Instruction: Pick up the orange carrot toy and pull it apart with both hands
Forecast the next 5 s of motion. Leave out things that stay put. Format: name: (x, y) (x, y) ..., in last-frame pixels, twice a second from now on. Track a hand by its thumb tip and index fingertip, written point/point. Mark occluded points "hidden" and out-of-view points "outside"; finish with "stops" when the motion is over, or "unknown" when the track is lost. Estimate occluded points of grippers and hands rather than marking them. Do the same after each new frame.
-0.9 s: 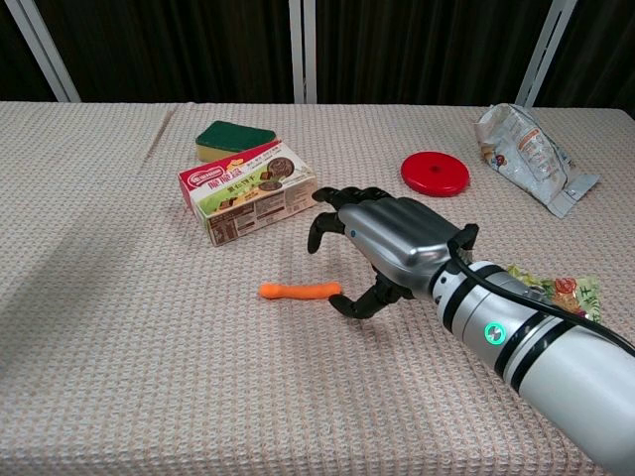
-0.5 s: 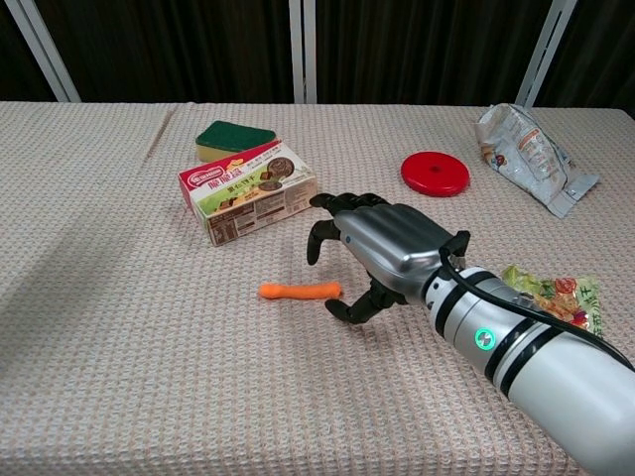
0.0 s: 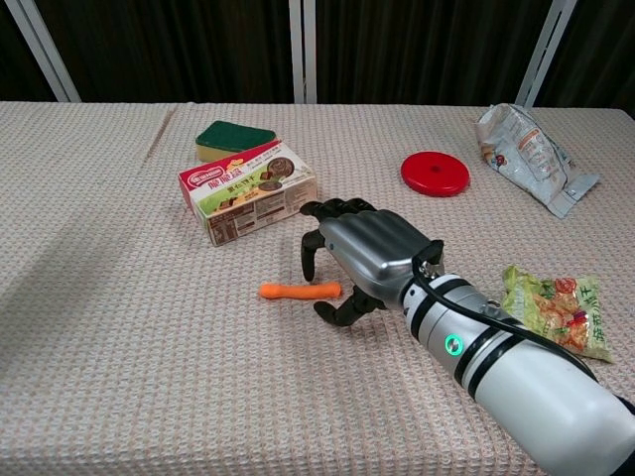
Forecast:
orange carrot toy: (301, 291) (301, 291) (305, 284) (304, 226) (274, 97) (236, 27) (225, 31) (223, 47) (215, 59) (204, 60) (201, 59)
left robot hand: outside outside outside outside (77, 113)/(62, 50) (133, 109)/(126, 51) (175, 99)/(177, 61) (181, 98)/(184, 75) (187, 105)/(187, 84) (190, 110)/(190, 88) (186, 111)/(186, 89)
right robot hand: (316, 306)/(309, 279) (316, 301)/(314, 284) (318, 290)/(318, 276) (317, 231)/(318, 217) (289, 101)/(296, 85) (253, 30)/(264, 14) (241, 33)/(251, 17) (239, 47)/(248, 31) (227, 57)/(236, 40) (216, 58)/(225, 41) (214, 59)/(223, 41)

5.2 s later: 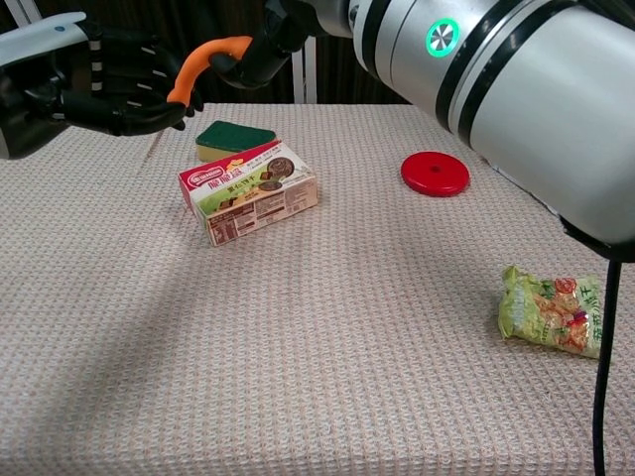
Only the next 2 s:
orange carrot toy: (202, 59) (206, 62) (206, 65) (210, 71) (147, 72)
left robot hand: (183, 110)/(183, 89) (181, 105)/(177, 86) (180, 105)/(170, 85) (177, 106)/(161, 86) (130, 95)/(105, 74)
right robot hand: (214, 60)/(224, 43) (219, 63)/(229, 46) (224, 65)/(233, 47) (235, 69)/(243, 52) (299, 69)/(306, 52)

